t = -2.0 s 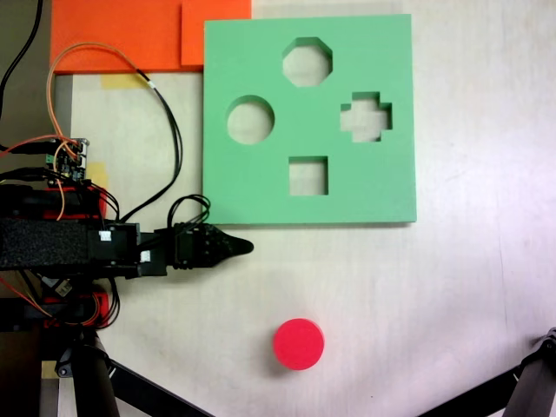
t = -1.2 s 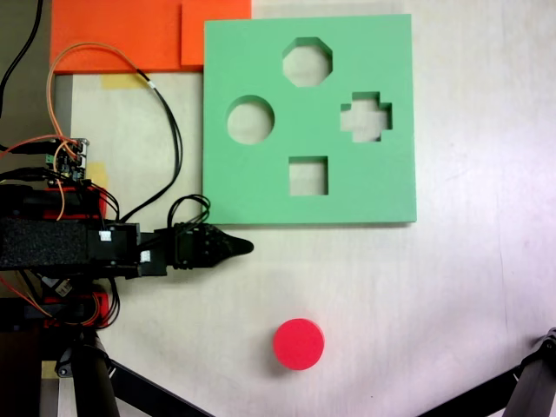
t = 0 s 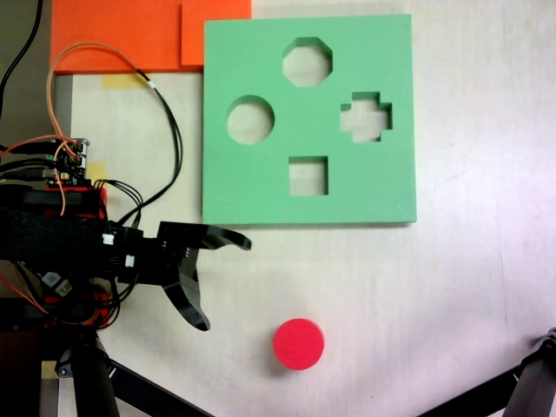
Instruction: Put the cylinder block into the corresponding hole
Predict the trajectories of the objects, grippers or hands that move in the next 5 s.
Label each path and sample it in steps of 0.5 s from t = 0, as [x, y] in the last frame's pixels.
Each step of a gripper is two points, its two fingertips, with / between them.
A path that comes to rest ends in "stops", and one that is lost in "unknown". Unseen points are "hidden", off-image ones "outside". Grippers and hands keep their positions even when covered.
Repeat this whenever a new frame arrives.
red cylinder block: [299, 343] [299, 343] [298, 347] [300, 353] [307, 364] [308, 366] [312, 327] [299, 215] [262, 126] [239, 112] [239, 115]
black robot gripper: [249, 247]/[207, 328] [284, 281]/[224, 358] [310, 316]/[246, 384] [332, 341]/[265, 403] [338, 352]/[292, 405] [335, 352]/[298, 401] [334, 306]/[306, 364] [306, 185]/[307, 248] [255, 92]/[283, 147] [228, 79]/[266, 126] [228, 84]/[267, 128]

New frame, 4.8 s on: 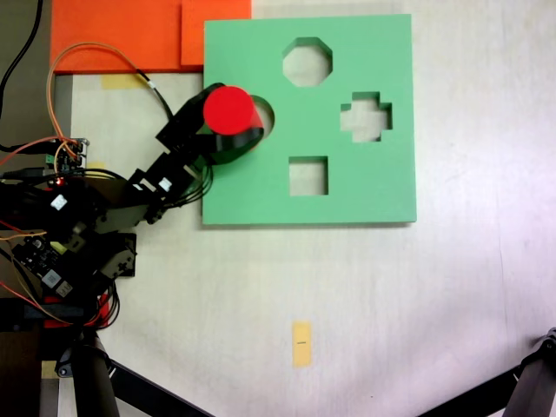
red cylinder block: [234, 118] [246, 111] [251, 108] [252, 108] [250, 109] [248, 111] [246, 112] [245, 113] [247, 111] [250, 107] [249, 107]
black robot gripper: [223, 87]/[262, 131] [236, 79]/[275, 122] [243, 78]/[280, 120] [244, 80]/[281, 122] [242, 84]/[280, 126] [239, 88]/[279, 129] [237, 89]/[276, 131] [236, 90]/[275, 131] [238, 88]/[277, 129] [242, 83]/[280, 125] [241, 83]/[279, 124]

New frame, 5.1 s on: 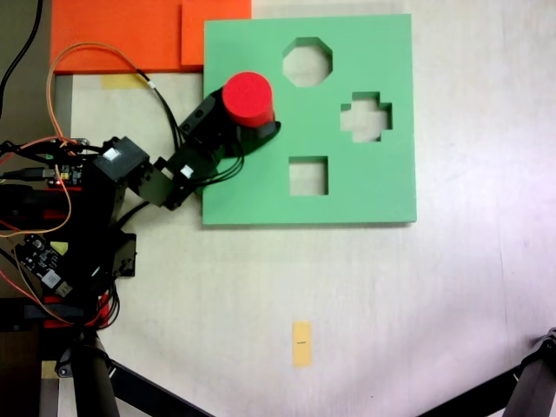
black robot gripper: [241, 83]/[279, 123] [240, 82]/[278, 123] [237, 79]/[277, 131] [235, 75]/[276, 138] [234, 75]/[274, 147] [215, 100]/[256, 171] [235, 112]/[267, 188] [286, 163]/[296, 221] [283, 200]/[286, 235] [265, 232]/[266, 243] [253, 253]/[253, 251]

